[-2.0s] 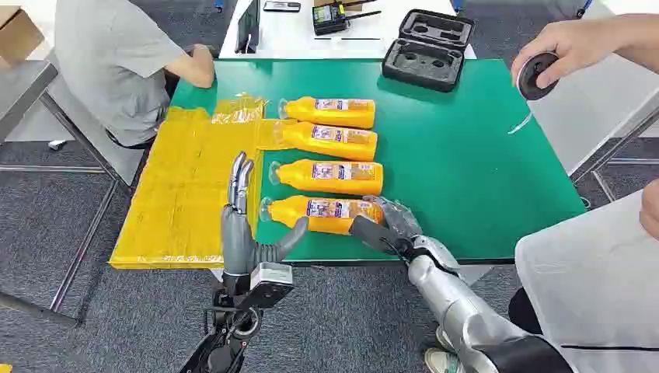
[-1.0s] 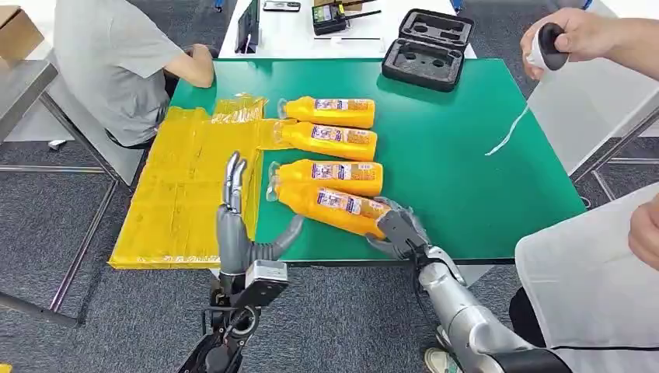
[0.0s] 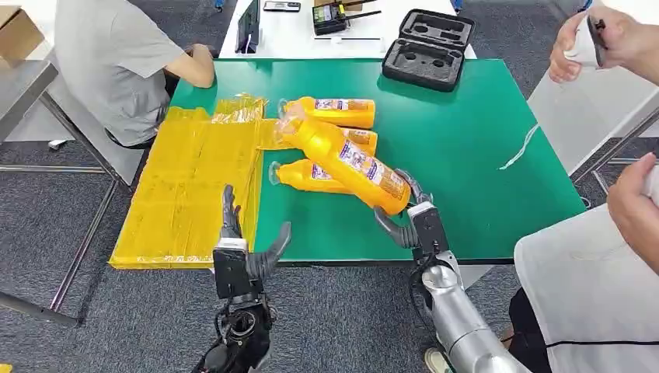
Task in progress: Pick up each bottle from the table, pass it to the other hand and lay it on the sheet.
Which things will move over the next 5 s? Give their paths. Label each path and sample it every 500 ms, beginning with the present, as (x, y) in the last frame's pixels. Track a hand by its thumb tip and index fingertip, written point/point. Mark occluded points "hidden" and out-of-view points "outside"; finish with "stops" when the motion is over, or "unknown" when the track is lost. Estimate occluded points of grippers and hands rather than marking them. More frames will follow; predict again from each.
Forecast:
orange detergent bottle: (346, 161) (316, 174) (300, 186) (293, 193) (287, 198) (281, 204) (272, 207) (270, 204) (272, 200) (269, 202) (263, 202)
white VR controller with strap: (585, 43) (598, 62) (599, 73) (600, 82) (601, 89) (601, 97) (600, 95) (598, 92) (600, 92) (604, 101) (603, 98)
left robot hand: (287, 224)/(230, 188) (302, 237)/(270, 203) (308, 240)/(283, 209) (295, 235)/(278, 208) (278, 230)/(271, 207) (261, 224)/(264, 206) (263, 224)/(265, 207) (275, 225)/(271, 205) (282, 226)/(274, 204) (278, 224)/(271, 204) (272, 221)/(263, 202)
right robot hand: (377, 209)/(397, 171) (354, 219)/(367, 174) (342, 227)/(355, 182) (336, 233)/(348, 188) (332, 238)/(343, 193) (328, 243)/(337, 198) (321, 247)/(328, 201) (318, 244)/(327, 198) (318, 241)/(328, 196) (316, 242)/(325, 197) (312, 243)/(321, 198)
operator's right human hand: (603, 33)/(564, 46) (618, 53)/(581, 66) (617, 63)/(581, 79) (616, 71)/(580, 88) (616, 79)/(581, 96) (616, 86)/(582, 104) (616, 83)/(581, 102) (613, 81)/(579, 100) (614, 81)/(581, 101) (618, 89)/(586, 109) (623, 98)/(580, 108)
operator's left human hand: (652, 156)/(612, 194) (656, 156)/(612, 192) (656, 171)/(635, 197) outside outside outside outside (657, 168)/(650, 201) (657, 162)/(647, 189) (657, 159)/(648, 183) (657, 162)/(652, 183)

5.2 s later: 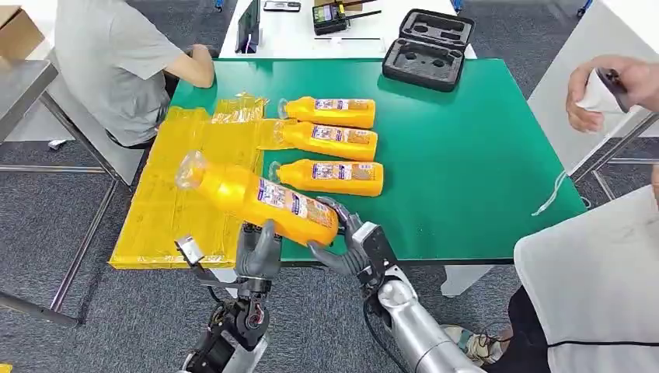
orange detergent bottle: (261, 201) (258, 193) (258, 184) (279, 185) (238, 167) (226, 176) (216, 186) (208, 192) (205, 194) (205, 194) (205, 181)
white VR controller with strap: (601, 93) (600, 85) (604, 82) (641, 75) (648, 82) (649, 84) (649, 87) (648, 88) (647, 90) hidden (653, 60)
white VR controller with strap: hidden hidden hidden (616, 196) (554, 208) (515, 227) (477, 246) (494, 235) (537, 211) hidden hidden
left robot hand: (270, 221)/(259, 201) (271, 215)/(245, 193) (274, 210)/(231, 180) (278, 212)/(246, 158) (243, 189)/(233, 144) (234, 194)/(225, 154) (226, 201)/(218, 166) (224, 205)/(217, 167) (239, 209)/(232, 160) (260, 222)/(241, 162) (258, 234)/(207, 176)
right robot hand: (310, 243)/(319, 198) (310, 246)/(326, 194) (314, 249)/(339, 191) (332, 250)/(362, 198) (326, 247)/(356, 193) (322, 251)/(351, 195) (319, 256)/(347, 198) (316, 260)/(344, 201) (316, 263)/(345, 203) (338, 254)/(372, 196) (376, 234)/(421, 180)
operator's right human hand: (624, 100)/(577, 105) (625, 94)/(574, 94) (627, 88)/(579, 87) (656, 56)/(619, 67) (657, 57)/(628, 71) (657, 60)/(628, 73) (657, 63)/(628, 75) (657, 63)/(626, 78) (657, 63)/(623, 79) outside (657, 13)/(638, 24)
operator's left human hand: (657, 163)/(654, 182) outside outside (608, 126)/(569, 147) (535, 145)/(493, 175) (492, 166)/(455, 193) (451, 188)/(419, 210) (471, 174)/(435, 197) (520, 144)/(476, 170) outside outside
seated helper's right human hand: (193, 49)/(203, 46) (193, 49)/(203, 46) (193, 49)/(203, 46) (194, 49)/(204, 46) (195, 49)/(205, 46) (194, 49)/(204, 46) (193, 49)/(203, 46) (193, 49)/(203, 46) (193, 49)/(203, 46) (196, 87)/(200, 91) (213, 169)/(205, 187)

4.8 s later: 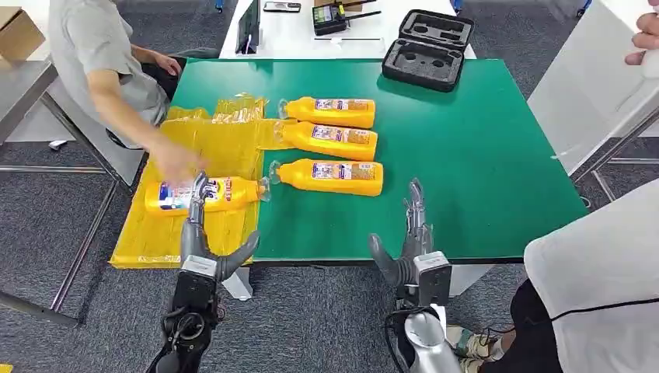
orange detergent bottle: (205, 194) (206, 156) (208, 119) (209, 97) stops
orange detergent bottle: (328, 176) (332, 192) (335, 207) (339, 216) (339, 216) (339, 215) (339, 214) (339, 216) (339, 214) (339, 213) (341, 204)
white VR controller with strap: (653, 60) hidden hidden (645, 23) (606, 28) (591, 35) (573, 37) (559, 48) (553, 48) (554, 33) (554, 25)
left robot hand: (255, 234)/(204, 174) (263, 235)/(212, 180) (271, 237)/(220, 186) (279, 238)/(228, 189) (287, 237)/(238, 185) (297, 238)/(249, 183) (307, 238)/(262, 180) (312, 239)/(268, 179) (317, 237)/(274, 178) (318, 237)/(275, 177) (307, 226)/(256, 169)
right robot hand: (373, 236)/(415, 180) (381, 231)/(432, 180) (389, 226)/(448, 180) (392, 225)/(451, 182) (371, 237)/(401, 183) (367, 233)/(382, 182) (368, 229)/(380, 183) (369, 228)/(383, 186) (370, 229)/(380, 195) (371, 228)/(380, 196) (375, 230)/(384, 193)
operator's right human hand: (657, 12)/(638, 24) (657, 13)/(638, 26) (657, 14)/(638, 28) (648, 20)/(621, 31) (616, 41)/(571, 31) (599, 47)/(553, 42) (582, 48)/(539, 46) (564, 63)/(532, 60) (557, 62)/(529, 61) (561, 36)/(530, 45) (563, 21)/(531, 36)
seated helper's right human hand: (203, 165)/(194, 183) (233, 178)/(228, 195) (262, 192)/(262, 206) (271, 167)/(275, 179) (217, 35)/(228, 44) (175, 45)/(187, 43) (186, 44)/(198, 42) stops
seated helper's left human hand: (170, 72)/(180, 73) (179, 71)/(190, 68) (188, 71)/(199, 63) (193, 70)/(204, 60) (189, 70)/(203, 61) outside outside outside outside outside outside

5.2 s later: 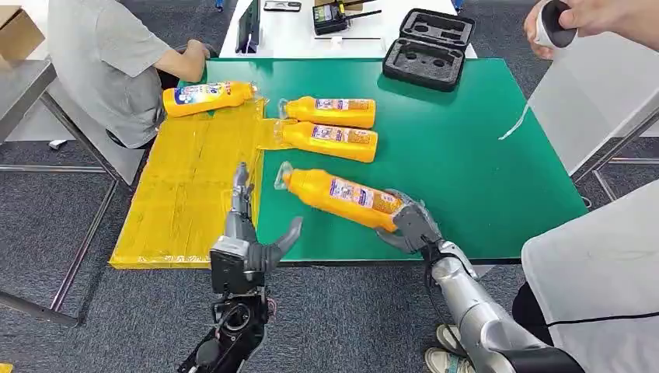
orange detergent bottle: (342, 198) (345, 180) (328, 167) (304, 176) (291, 187) (291, 189) (292, 190) (288, 191) (284, 196) (280, 201) (279, 202)
white VR controller with strap: (554, 25) (601, 19) (637, 30) (633, 48) (625, 56) (630, 50) (633, 58) (628, 77) (623, 89) stops
left robot hand: (300, 218)/(244, 164) (284, 213)/(233, 164) (292, 226)/(258, 184) (292, 228)/(260, 190) (280, 215)/(241, 179) (270, 208)/(231, 172) (282, 220)/(248, 182) (302, 234)/(273, 199) (307, 237)/(278, 203) (304, 230)/(268, 202) (295, 222)/(254, 200)
right robot hand: (377, 231)/(387, 191) (375, 223)/(389, 184) (358, 218)/(373, 177) (340, 226)/(354, 182) (331, 233)/(339, 188) (331, 234)/(338, 190) (332, 235)/(339, 190) (329, 234)/(335, 189) (326, 238)/(331, 194) (323, 244)/(327, 200) (322, 247)/(326, 202)
operator's right human hand: (562, 21)/(530, 35) (615, 6)/(579, 27) (649, 13)/(624, 39) (647, 33)/(619, 59) (637, 40)/(608, 68) (643, 31)/(612, 62) (648, 41)/(618, 72) (641, 60)/(611, 90) (635, 74)/(606, 101) stops

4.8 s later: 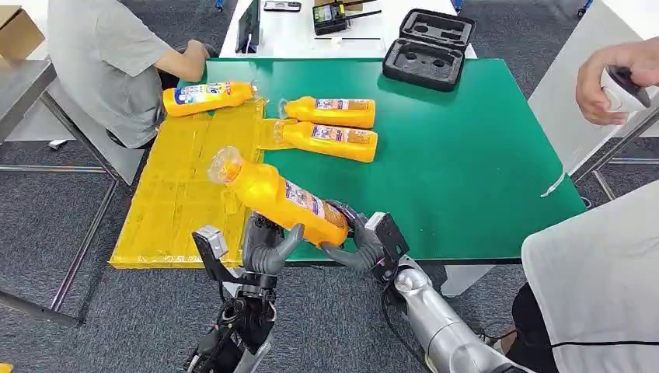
orange detergent bottle: (280, 200) (277, 204) (273, 206) (272, 205) (272, 202) (271, 196) (275, 187) (245, 177) (237, 180) (222, 192) (205, 209)
white VR controller with strap: (622, 90) (624, 86) (627, 65) (623, 63) (620, 62) (626, 53) (650, 47) (649, 50) (655, 43) hidden hidden
white VR controller with strap: hidden hidden hidden hidden hidden hidden (616, 170) (561, 192) (454, 203) (425, 222) (425, 241)
left robot hand: (301, 226)/(262, 201) (286, 215)/(242, 199) (276, 211)/(234, 200) (274, 211)/(233, 200) (276, 209)/(233, 196) (279, 203)/(232, 187) (289, 210)/(259, 160) (267, 202)/(262, 150) (264, 201)/(266, 154) (252, 208)/(258, 171) (236, 224)/(245, 192)
right robot hand: (322, 245)/(327, 201) (321, 249)/(324, 204) (314, 250)/(322, 207) (312, 249)/(320, 206) (316, 247)/(325, 200) (322, 245)/(336, 189) (331, 243)/(354, 190) (336, 249)/(363, 193) (338, 253)/(364, 197) (333, 258)/(359, 203) (333, 259)/(358, 203)
operator's right human hand: (634, 76)/(604, 103) (636, 72)/(608, 99) (640, 49)/(611, 77) (639, 54)/(601, 75) (644, 69)/(591, 75) (651, 70)/(596, 66) (657, 32)/(632, 38) (657, 28)/(628, 42) (657, 25)/(637, 39) (657, 29)/(651, 41) outside
operator's left human hand: outside outside outside outside outside outside (630, 106)/(588, 122) (560, 124)/(523, 142) (453, 147)/(425, 157) (424, 175)/(398, 183) (425, 195)/(402, 202)

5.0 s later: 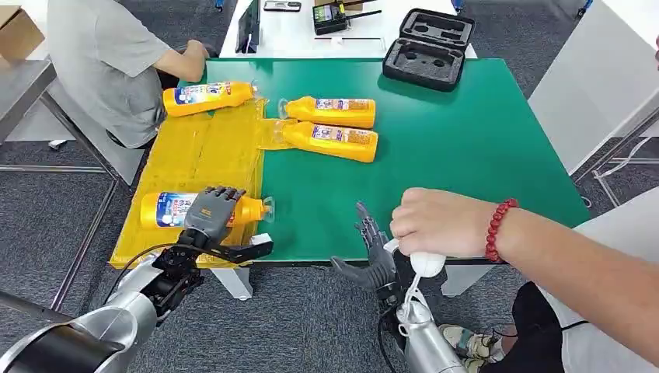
orange detergent bottle: (205, 209) (205, 208) (205, 207) (205, 207) (205, 207) (205, 207) (203, 182) (201, 140) (204, 130) stops
orange detergent bottle: (327, 140) (327, 140) (327, 140) (327, 140) (335, 163) (346, 205) (348, 217) stops
white VR controller with strap: hidden hidden hidden hidden hidden (626, 13) (594, 15) (584, 19) (601, 29) (608, 39) (590, 41)
white VR controller with strap: (425, 241) (502, 229) (549, 222) hidden hidden hidden hidden hidden hidden hidden hidden
left robot hand: (236, 224)/(245, 192) (234, 225)/(244, 188) (240, 227)/(246, 183) (264, 247)/(250, 193) (266, 268)/(244, 205) (240, 261)/(233, 191) (236, 258)/(236, 191) (242, 252)/(246, 187) (251, 245)/(256, 179) (254, 242)/(261, 176) (259, 245)/(268, 180)
right robot hand: (333, 259)/(358, 203) (331, 257)/(358, 203) (333, 257)/(361, 205) (341, 259)/(375, 206) (360, 254)/(402, 201) (376, 247)/(417, 197) (377, 242)/(403, 190) (382, 226)/(401, 178) (389, 220)/(406, 174) (389, 217)/(403, 173) (377, 225)/(382, 190)
operator's right human hand: outside outside (657, 38)/(651, 49) outside (656, 16)/(630, 34) (641, 13)/(601, 16) (608, 20)/(565, 12) (596, 29)/(553, 21) (608, 43)/(561, 37) (614, 56)/(565, 52) (597, 58)/(551, 56)
operator's left human hand: (425, 195)/(402, 202) (502, 179)/(469, 187) (549, 170)/(509, 178) outside outside outside outside outside outside outside outside
seated helper's right human hand: (189, 44)/(201, 42) (189, 44)/(201, 42) (190, 44)/(204, 47) (231, 61)/(244, 75) (299, 123)/(299, 144) (304, 178)/(299, 201) (265, 162)/(259, 183) (210, 113)/(208, 135) (185, 69)/(189, 89) (173, 44)/(185, 52) (183, 54)/(194, 64)

